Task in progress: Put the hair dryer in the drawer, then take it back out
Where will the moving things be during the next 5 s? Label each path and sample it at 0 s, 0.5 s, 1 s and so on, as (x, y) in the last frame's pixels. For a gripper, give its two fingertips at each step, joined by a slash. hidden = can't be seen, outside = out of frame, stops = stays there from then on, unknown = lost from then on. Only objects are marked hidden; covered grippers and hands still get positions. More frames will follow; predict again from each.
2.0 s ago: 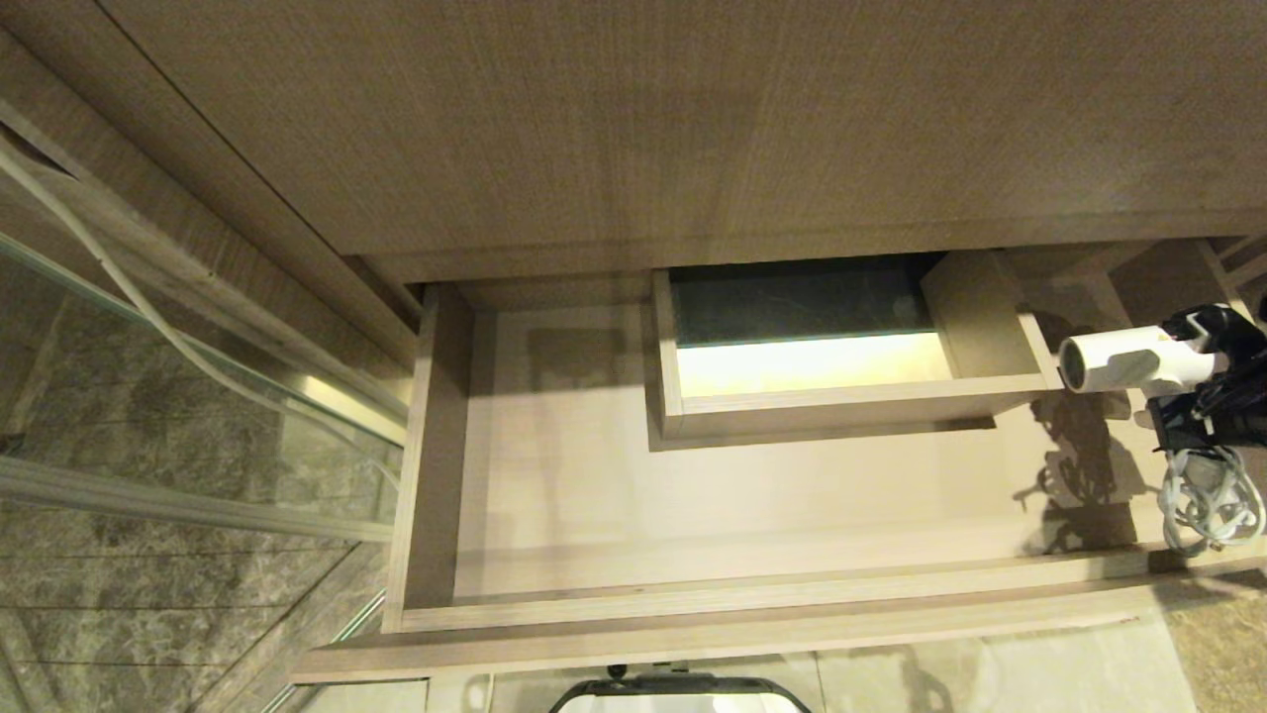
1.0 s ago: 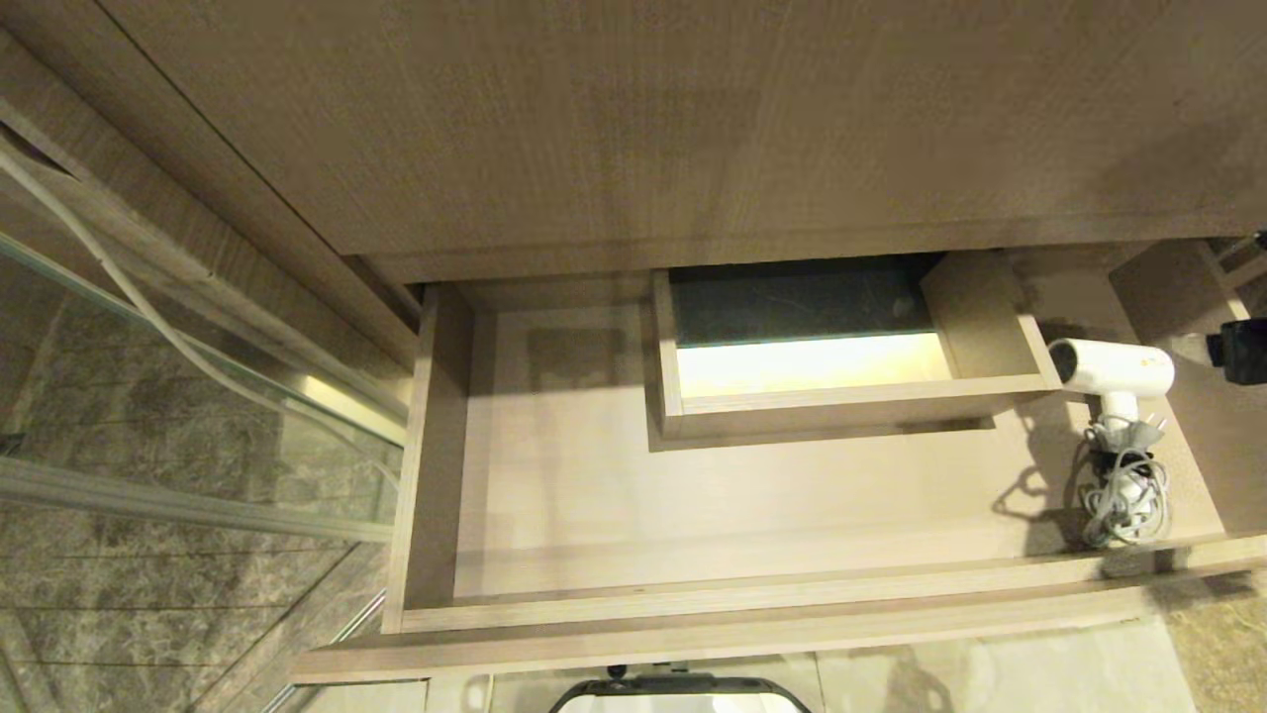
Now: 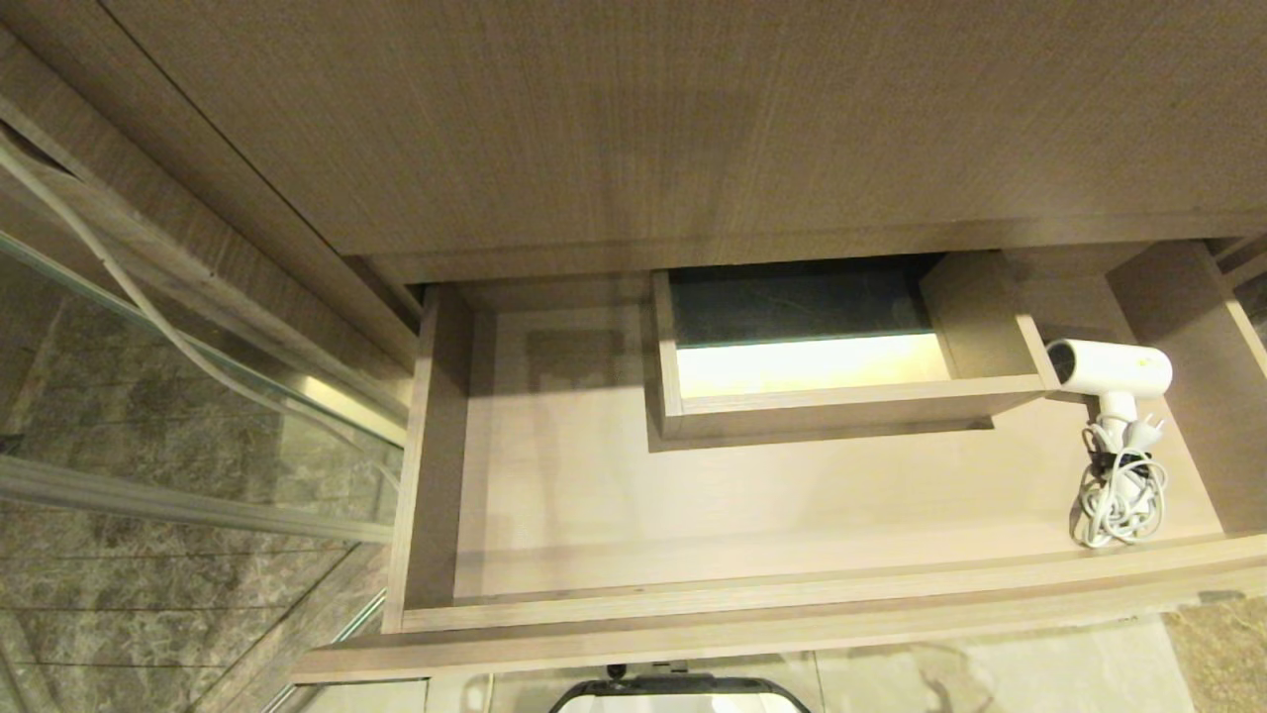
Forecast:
white hair dryer with cord: (1119, 428) (1118, 427) (1107, 399) (1059, 271) hidden hidden hidden hidden hidden hidden hidden
wide wooden drawer: (812, 456) (812, 455) (808, 431) (793, 303) (780, 241) stops
robot's right gripper: outside outside outside outside (1265, 458)/outside outside outside outside outside stops

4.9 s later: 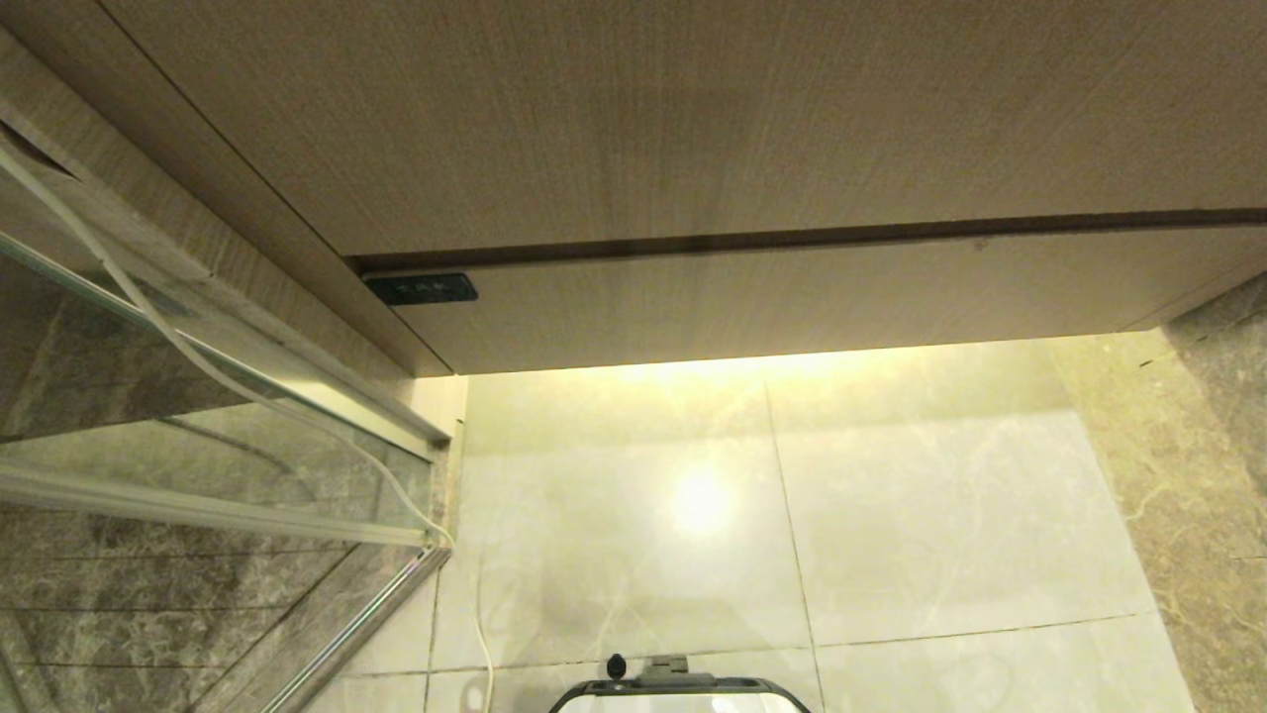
robot's right gripper: outside outside outside (1173, 511)/(1203, 425) (1040, 361)/(1091, 257) (990, 308)/(1056, 200) (976, 359)/(1027, 253) (946, 374)/(985, 271) (934, 347)/(973, 245) (923, 318)/(966, 217) (907, 305)/(950, 210)

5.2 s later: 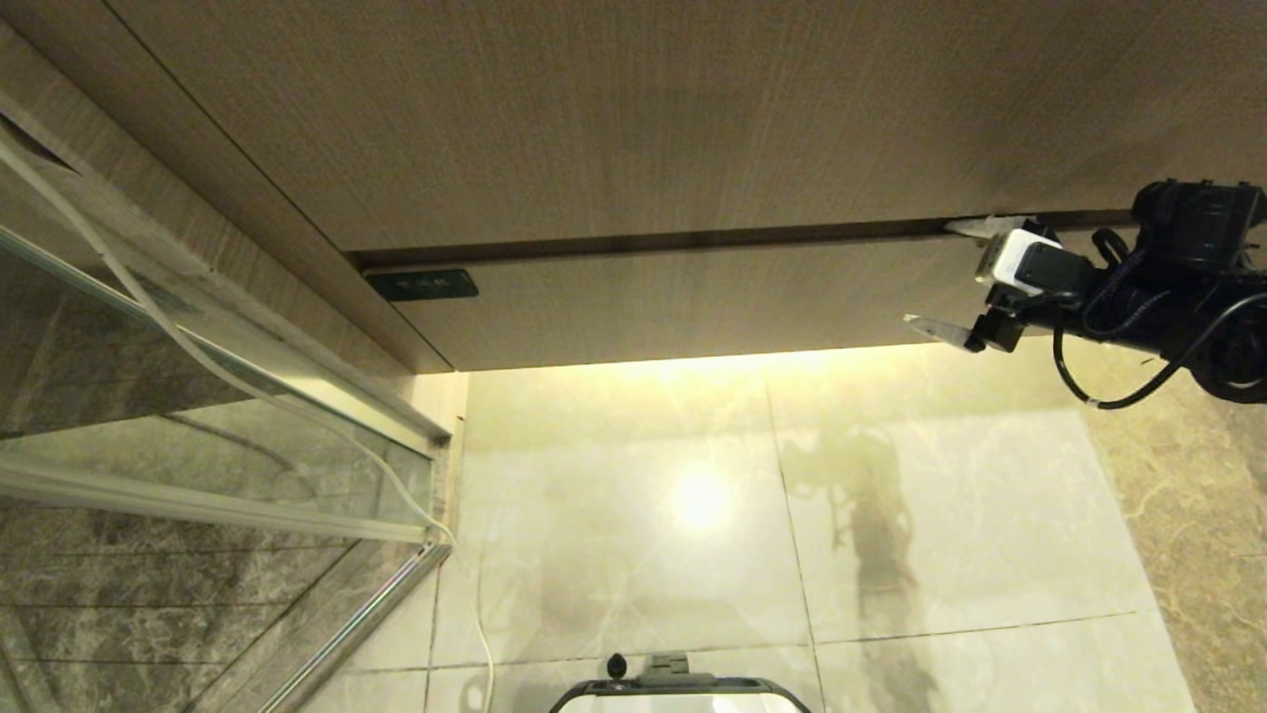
white hair dryer with cord: hidden hidden (1065, 315) (1074, 331) (1086, 358) (1101, 392) (1116, 425) (1124, 440) (1125, 442) (1120, 435) (1118, 427)
wide wooden drawer: (780, 238) (789, 281) (797, 335) (801, 358) (804, 385) (808, 421) (813, 457) (817, 475) stops
robot's right gripper: (905, 324)/(944, 232) (928, 370)/(973, 294) (963, 425)/(1017, 351) (1125, 568)/(1194, 473) (1232, 593)/outside outside outside outside (1161, 424)/(1233, 437) (1084, 395)/(1164, 411) (1063, 403)/(1144, 419)

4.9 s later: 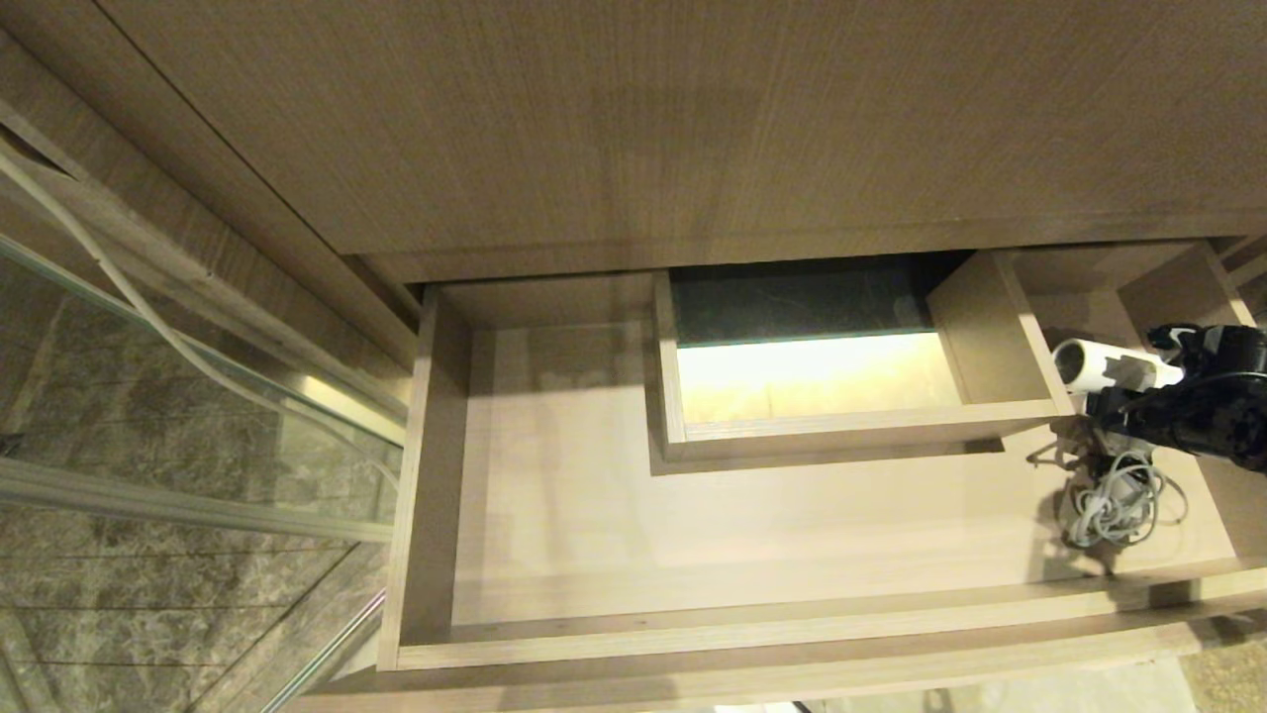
white hair dryer with cord: (1116, 430) (1129, 408) (1142, 386) (1252, 377) hidden hidden hidden hidden hidden hidden hidden
wide wooden drawer: (818, 479) (818, 479) (818, 479) (818, 479) (818, 479) (815, 488) (811, 498) (806, 506) (799, 512) (799, 536) (805, 568)
robot's right gripper: (1064, 402)/(1145, 419) (1086, 405)/(1129, 411) (1138, 367)/(1171, 368) outside outside outside stops

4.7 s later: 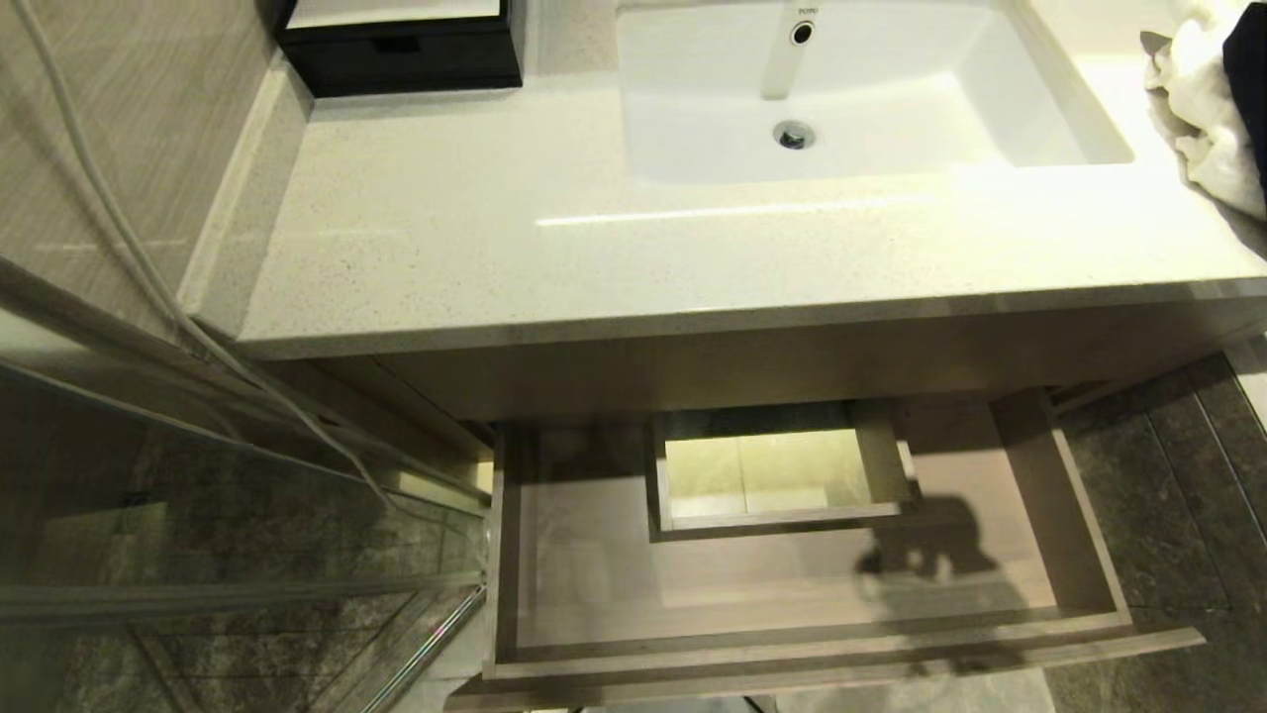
white hair dryer with cord: hidden hidden (1259, 257) (1216, 260) (1143, 264) (1082, 269) (1076, 273) (1080, 273) (1081, 273) (1052, 215) (1016, 153)
wide wooden drawer: (802, 553) (808, 582) (810, 592) (810, 592) (810, 592) (810, 592) (810, 592) (810, 592) (810, 592) (803, 563) (796, 516)
robot's right gripper: outside outside outside (1233, 211)/outside (1121, 228)/(1152, 189) (1041, 269)/(1066, 233) (1038, 283)/(1096, 204) (1227, 241)/outside outside outside outside

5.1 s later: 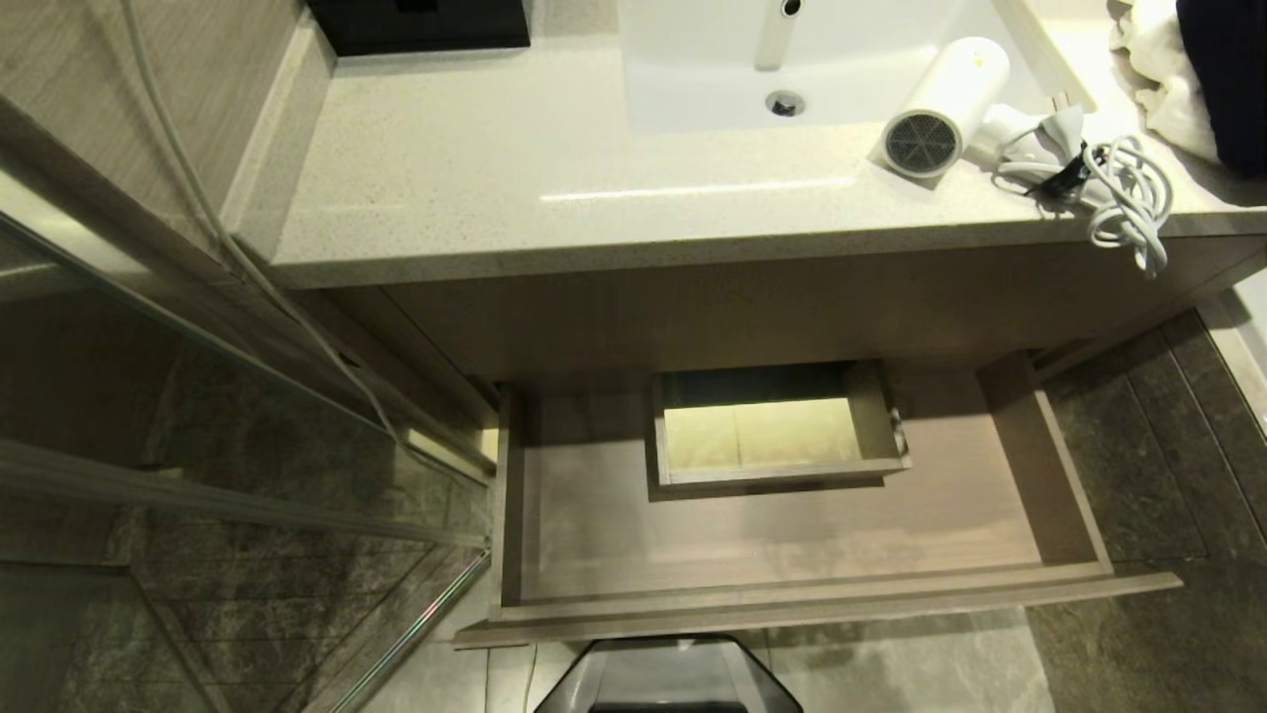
white hair dryer with cord: (1006, 137) (985, 87) (996, 49) hidden hidden hidden hidden hidden hidden hidden hidden
wide wooden drawer: (794, 503) (786, 453) (786, 440) (796, 435) (806, 430) (816, 427) (820, 451) (823, 474) stops
robot's right gripper: outside outside outside outside outside outside outside outside outside (1259, 707)/(1262, 706) (1209, 684)/(1212, 683)

